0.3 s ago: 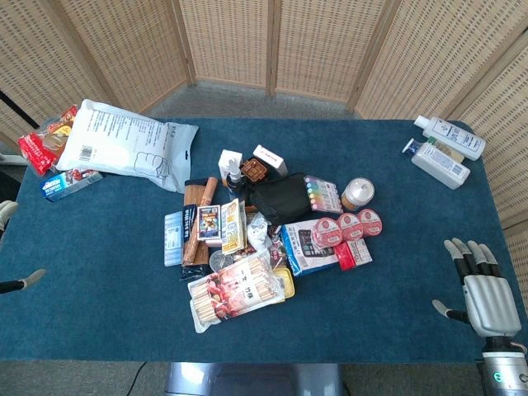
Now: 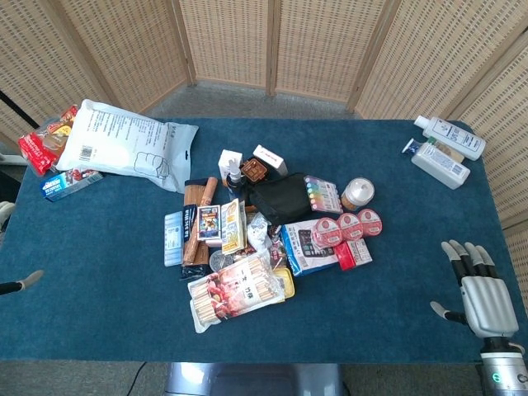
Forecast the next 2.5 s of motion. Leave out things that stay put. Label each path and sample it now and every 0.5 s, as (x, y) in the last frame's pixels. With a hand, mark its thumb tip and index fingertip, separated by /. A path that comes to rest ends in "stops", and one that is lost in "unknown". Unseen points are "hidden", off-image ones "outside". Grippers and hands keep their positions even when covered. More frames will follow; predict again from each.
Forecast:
pink three-cup pack: (347, 229) (347, 229) (347, 229) (347, 229) (351, 238) (365, 234)
red and white carton: (352, 253) (352, 253) (352, 253) (351, 254) (355, 271) (356, 271)
right robot hand: (431, 303)/(443, 243) (387, 284)/(391, 226) (349, 270)/(349, 214) (333, 263)/(333, 212) (327, 255)/(332, 219) (339, 252)/(346, 214)

